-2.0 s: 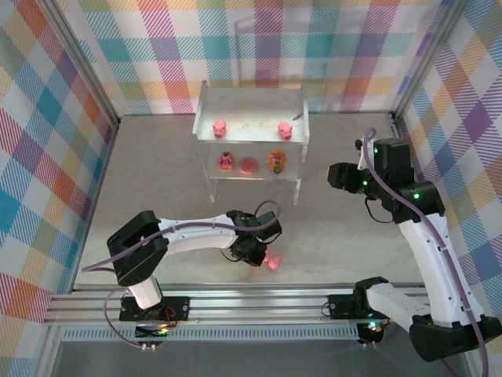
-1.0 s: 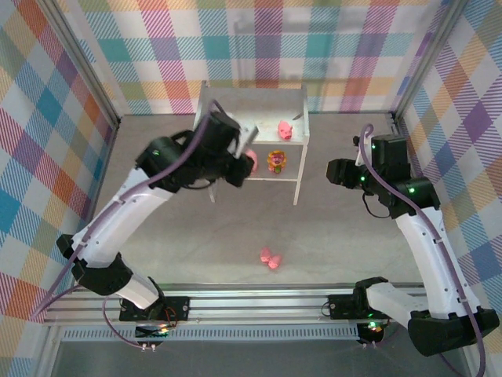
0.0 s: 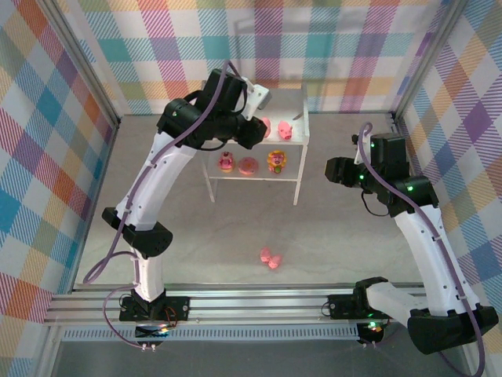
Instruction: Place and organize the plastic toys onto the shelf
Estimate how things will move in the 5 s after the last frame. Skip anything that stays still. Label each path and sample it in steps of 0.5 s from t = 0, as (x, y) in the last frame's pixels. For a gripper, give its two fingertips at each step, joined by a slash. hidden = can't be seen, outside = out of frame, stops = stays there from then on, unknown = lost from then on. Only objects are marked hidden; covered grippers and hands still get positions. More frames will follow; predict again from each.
robot's left gripper: (258, 129)/(262, 131) (262, 130)/(266, 133) (259, 129)/(266, 133) (253, 124)/(265, 130) (234, 186)/(246, 195) (215, 244)/(226, 247) (213, 237)/(225, 240) (211, 236)/(224, 240) (208, 234)/(222, 238) stops
robot's right gripper: (329, 166)/(345, 168) (329, 166)/(345, 168) (330, 165)/(345, 167) (330, 166)/(345, 167) (314, 212)/(326, 211) (290, 273)/(301, 272) (281, 271)/(289, 271) (289, 267)/(296, 266) (281, 260)/(288, 259) (275, 249)/(284, 248) (266, 262)/(280, 259)

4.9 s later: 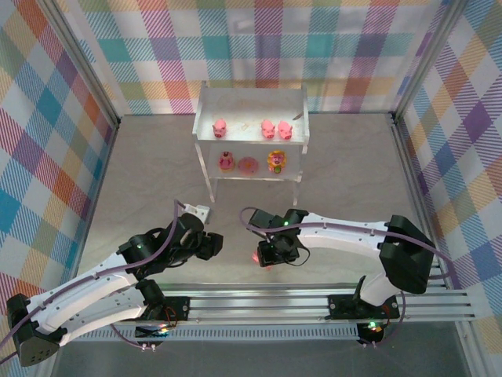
pink toy pig: (268, 262) hidden hidden hidden hidden (253, 185) (249, 131) stops
robot's left gripper: (205, 234)/(219, 238) (203, 234)/(218, 238) (202, 232)/(217, 236) (202, 232)/(216, 236) (203, 230)/(217, 235) (201, 215)/(217, 220) (198, 210)/(214, 215) (195, 210)/(212, 215) (193, 209)/(211, 215) stops
robot's right gripper: (266, 261)/(280, 258) (265, 265)/(279, 263) (264, 265)/(277, 263) (268, 264)/(273, 263) (268, 252)/(271, 251) (255, 192)/(257, 191) (251, 139)/(253, 139) (249, 132)/(250, 131) (249, 135)/(251, 134) stops

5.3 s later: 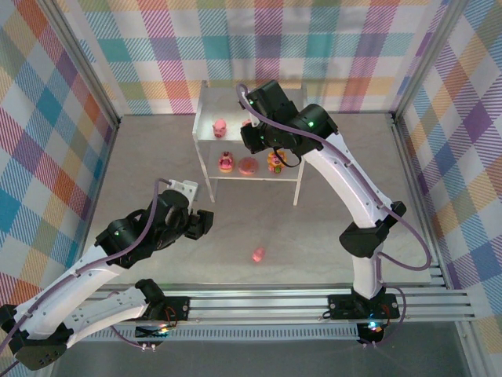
robot's left gripper: (191, 208)/(208, 213) (190, 208)/(208, 213) (190, 207)/(208, 213) (190, 207)/(208, 213) (190, 207)/(208, 213) (191, 201)/(213, 208) (211, 231)/(226, 235) (243, 254)/(256, 260) (251, 252)/(262, 259) (252, 251)/(262, 259) (254, 252)/(256, 254)
robot's right gripper: (249, 136)/(255, 133) (248, 136)/(256, 133) (248, 136)/(257, 132) (247, 136)/(258, 132) (244, 133)/(257, 128) (261, 130)/(274, 125) (316, 173)/(331, 169) (338, 178)/(355, 176) (337, 177)/(354, 174) stops

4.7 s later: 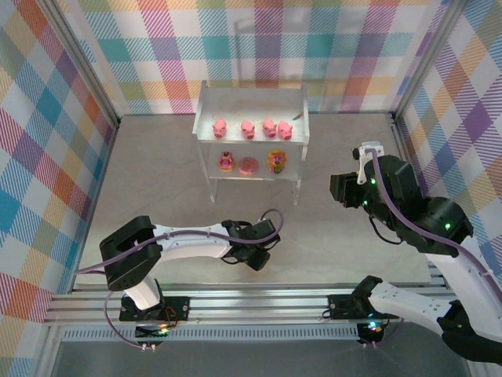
pink toy pig: hidden hidden (254, 213) (241, 161) (236, 134) (235, 131) hidden hidden hidden (236, 126) (236, 125)
robot's left gripper: (251, 252)/(261, 259) (254, 252)/(256, 253) (251, 215)/(253, 216) (213, 143)/(216, 144) (233, 139)/(236, 140) (231, 134)/(235, 135) (226, 130)/(230, 131) (233, 130)/(236, 131) (229, 129)/(239, 132) stops
robot's right gripper: (335, 176)/(352, 174) (334, 175)/(352, 172) (332, 170)/(349, 168) (323, 165)/(339, 162) (325, 145)/(341, 143) (331, 138)/(346, 138) (330, 136)/(344, 136) stops

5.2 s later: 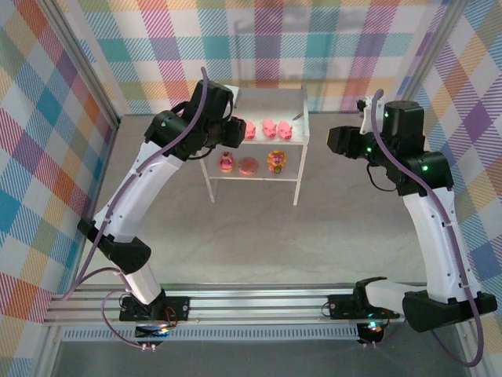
robot's left gripper: (228, 126)/(239, 129) (226, 127)/(236, 129) (223, 129)/(236, 131) (223, 128)/(237, 131) (226, 130)/(239, 132) (229, 131)/(242, 134) (223, 129)/(239, 133) (201, 117)/(217, 120) (176, 130)/(195, 133) (166, 141)/(184, 142) (168, 141)/(186, 142)
robot's right gripper: (331, 134)/(345, 134) (330, 134)/(344, 134) (330, 134)/(344, 134) (331, 133)/(345, 133) (331, 134)/(345, 134) (332, 135)/(346, 135) (333, 135)/(347, 135) (327, 129)/(339, 129) (293, 120)/(302, 117) (251, 116)/(259, 112) (238, 123)/(246, 119)

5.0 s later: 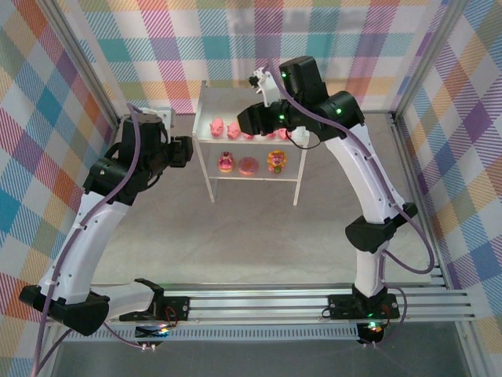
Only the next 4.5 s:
robot's left gripper: (169, 141)/(186, 142) (168, 141)/(185, 142) (167, 142)/(185, 142) (152, 146)/(171, 145) (133, 165)/(164, 158) (141, 189)/(169, 181) (153, 195)/(178, 189) (158, 188)/(184, 185) stops
robot's right gripper: (238, 123)/(246, 119) (230, 127)/(238, 124) (230, 126)/(239, 122) (251, 118)/(262, 112) (357, 123)/(386, 126) (358, 164)/(383, 177) (354, 167)/(378, 179) (344, 188)/(368, 194) (328, 185)/(354, 184) (332, 180)/(358, 180)

